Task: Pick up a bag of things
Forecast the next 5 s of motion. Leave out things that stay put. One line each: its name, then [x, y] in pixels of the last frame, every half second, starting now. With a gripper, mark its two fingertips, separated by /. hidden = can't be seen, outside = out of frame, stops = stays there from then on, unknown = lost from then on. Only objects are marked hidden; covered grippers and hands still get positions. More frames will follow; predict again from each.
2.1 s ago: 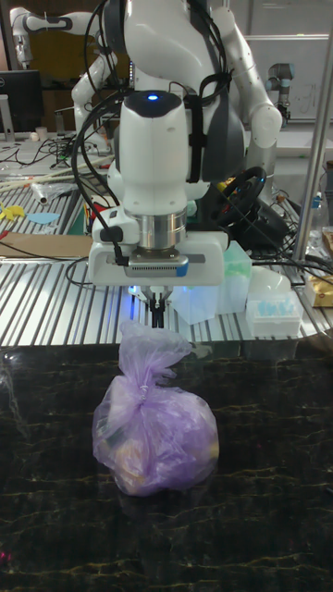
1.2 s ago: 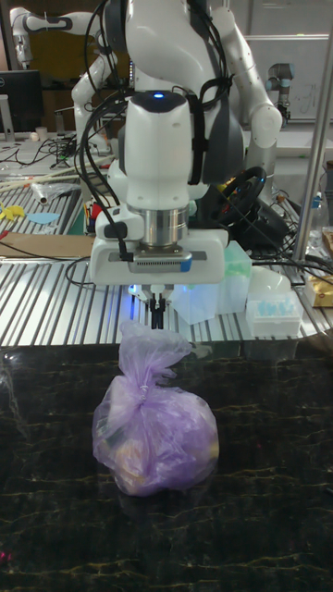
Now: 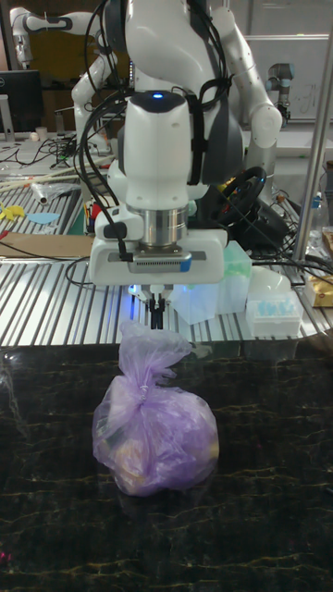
robot gripper: [154, 328]/[160, 328] [154, 331]/[160, 331] [154, 333]/[159, 333] [153, 339]/[159, 339] [152, 348]/[158, 348] [148, 356]/[153, 356] [142, 362]/[148, 362] [137, 368]/[142, 368] [133, 372]/[139, 372] [134, 374]/[139, 374] [135, 378]/[140, 378]

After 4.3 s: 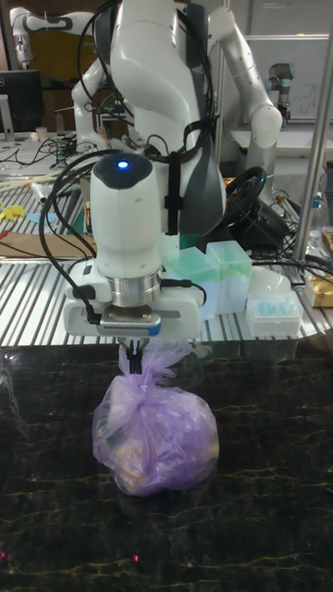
robot gripper: [133, 373]/[139, 373] [134, 377]/[140, 377] [135, 380]/[141, 380] [136, 383]/[142, 383] [133, 385]/[148, 385] [130, 386]/[154, 386] [126, 388]/[160, 388] [123, 389]/[166, 389] [120, 391]/[172, 391] [118, 405]/[171, 403] [117, 415]/[169, 411]

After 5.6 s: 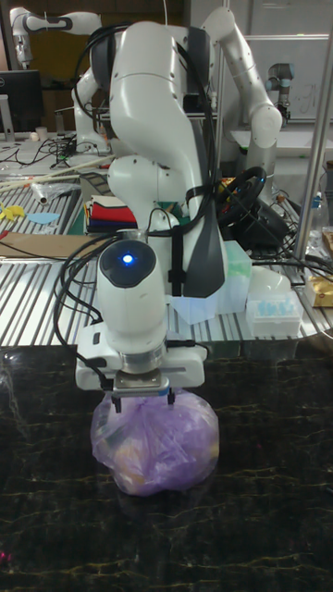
filled purple plastic bag: [154, 428] [154, 427] [154, 427] [155, 426] [155, 426] [155, 426] [155, 422] [156, 411] [156, 401] [158, 391] [163, 376]
robot gripper: [119, 412]/[171, 410] [123, 412]/[167, 410] [128, 412]/[163, 411] [132, 412]/[159, 411] [136, 412]/[154, 411] [141, 412]/[150, 412] [144, 405]/[150, 405] [147, 387]/[153, 387] [150, 368]/[156, 368] [153, 354]/[159, 354] [156, 335]/[163, 335]

